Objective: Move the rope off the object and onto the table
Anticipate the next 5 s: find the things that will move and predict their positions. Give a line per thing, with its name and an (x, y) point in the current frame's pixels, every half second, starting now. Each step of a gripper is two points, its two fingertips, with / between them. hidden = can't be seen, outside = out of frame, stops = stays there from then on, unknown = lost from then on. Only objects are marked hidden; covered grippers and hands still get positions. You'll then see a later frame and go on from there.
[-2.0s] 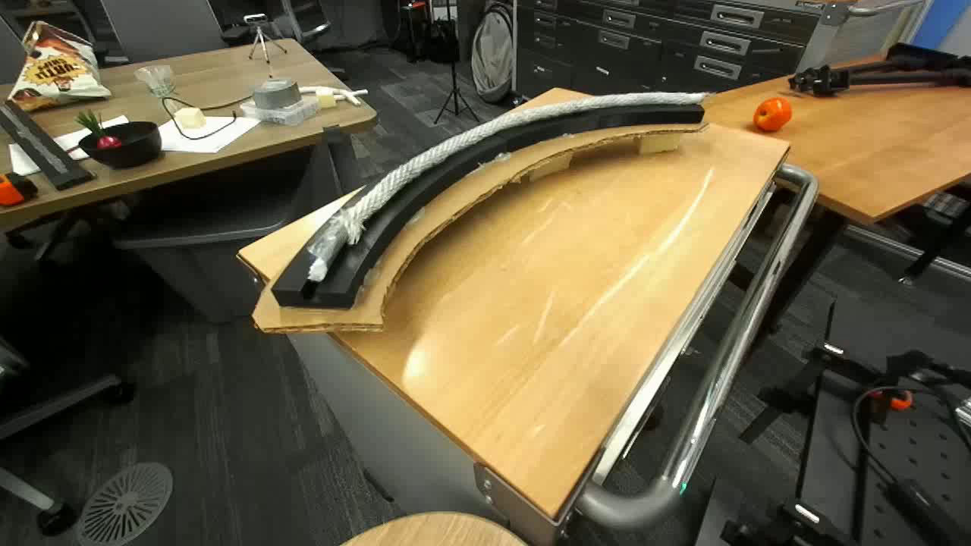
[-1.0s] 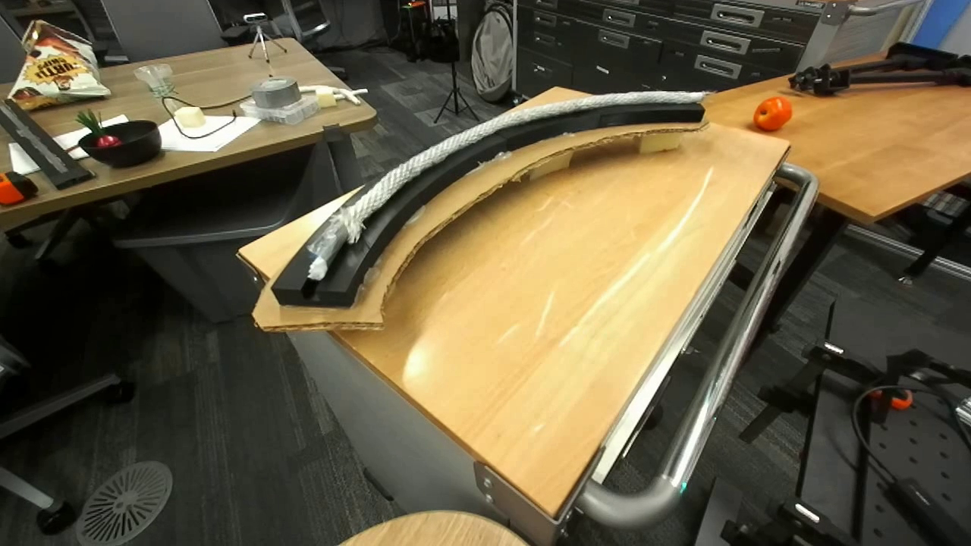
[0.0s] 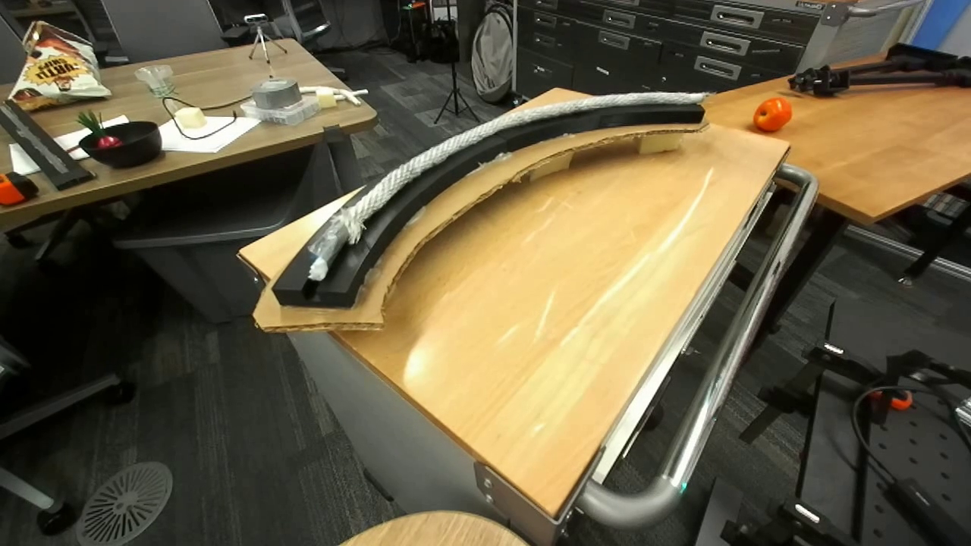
gripper: outside outside outside outside outside outside outside outside outside (431, 35)/(467, 52) (422, 80)/(456, 99)

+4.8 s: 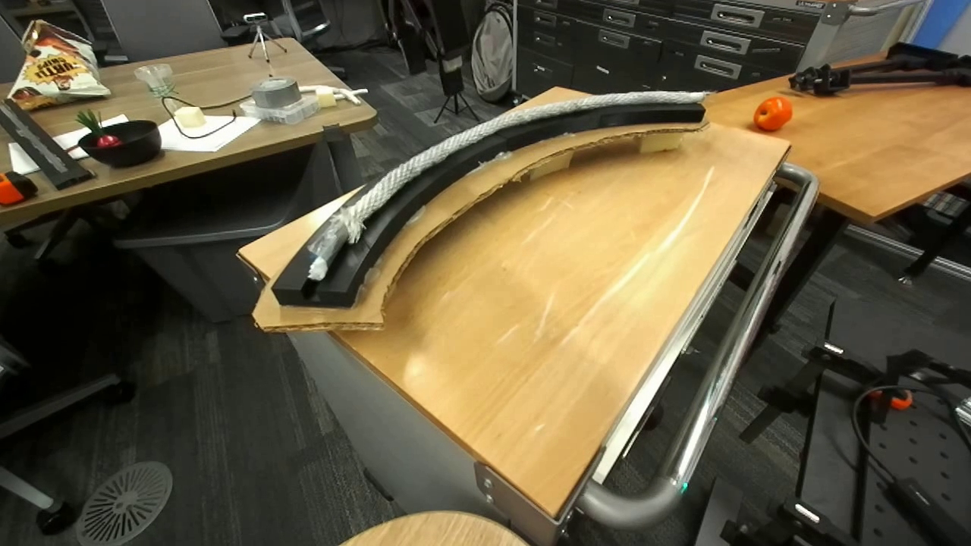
white rope: (460, 144) (460, 144) (460, 143) (463, 141) (465, 140) (464, 134) (480, 134) (500, 139) (486, 143) (485, 187) (549, 259)
gripper: (420, 75)/(455, 95) (423, 83)/(457, 103) (430, 134)/(462, 152) (435, 149)/(455, 160) (437, 151)/(449, 157) (435, 140)/(446, 147) (455, 136)/(458, 139) (469, 146)/(472, 149) (449, 141)/(451, 144) (464, 193)/(468, 196) (539, 267)/(542, 270)

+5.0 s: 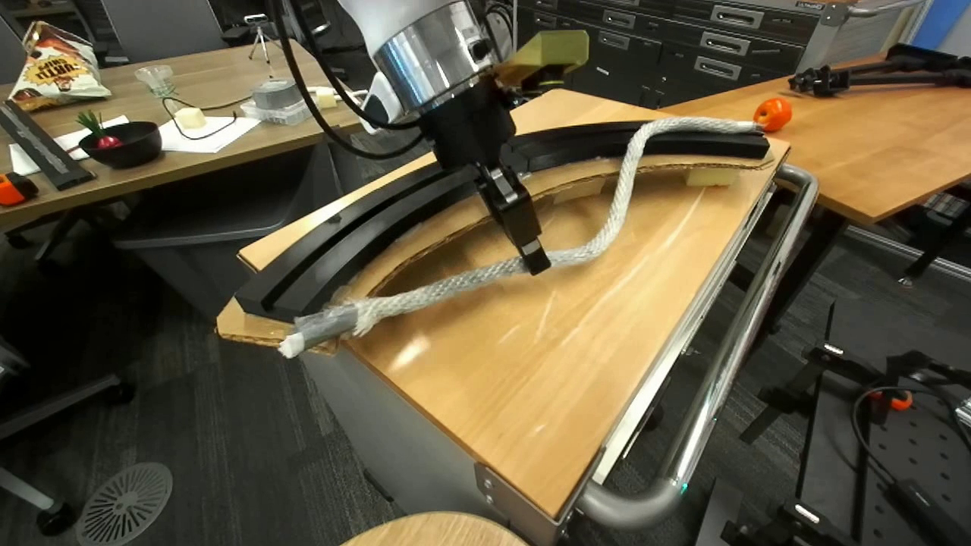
white rope: (549, 259) (575, 265) (572, 279) (569, 287) stops
gripper: (539, 267)/(542, 270) (575, 240)/(581, 250) (570, 186)/(598, 220) (562, 134)/(623, 170) (545, 139)/(604, 177) (611, 169)/(659, 220) (659, 167)/(708, 222) (618, 80)/(681, 147) (692, 7)/(750, 88) (663, 8)/(724, 83) (679, 78)/(746, 130)

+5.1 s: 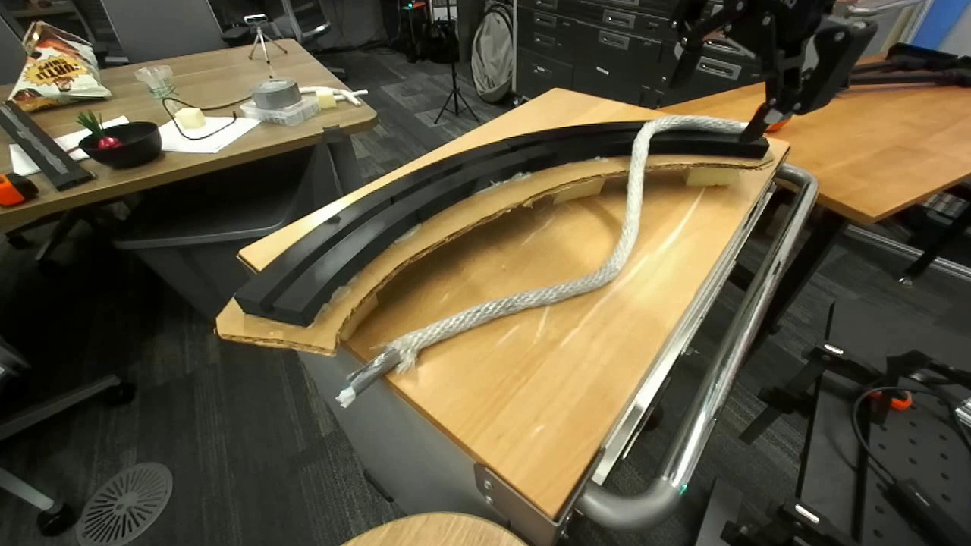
white rope: (569, 287) (569, 287) (569, 287) (569, 287) (569, 287) (569, 287) (569, 287) (569, 287) (568, 286) (565, 295) (561, 315)
gripper: (677, 89)/(743, 139) (674, 88)/(740, 138) (675, 89)/(741, 138) (691, 73)/(749, 119) (722, 59)/(774, 99) (723, 67)/(763, 106) (703, 81)/(729, 119) (694, 118)/(708, 141) (697, 125)/(702, 134) (702, 121)/(705, 125) (729, 136)/(733, 141)

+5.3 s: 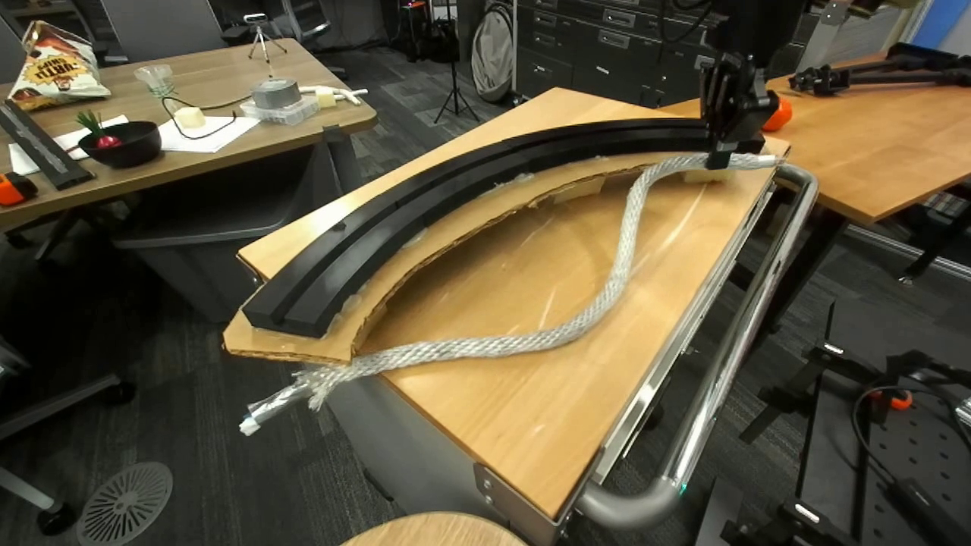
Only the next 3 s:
white rope: (558, 329) (546, 310) (550, 281) (569, 254) stops
curved black track on cardboard base: (458, 193) (461, 190) (467, 187) (476, 184) stops
gripper: (712, 164)/(715, 168) (688, 195)/(690, 199) (693, 164)/(694, 168) (708, 150)/(707, 154) (707, 147)/(707, 151) (724, 159)/(725, 164) (737, 159)/(739, 176)

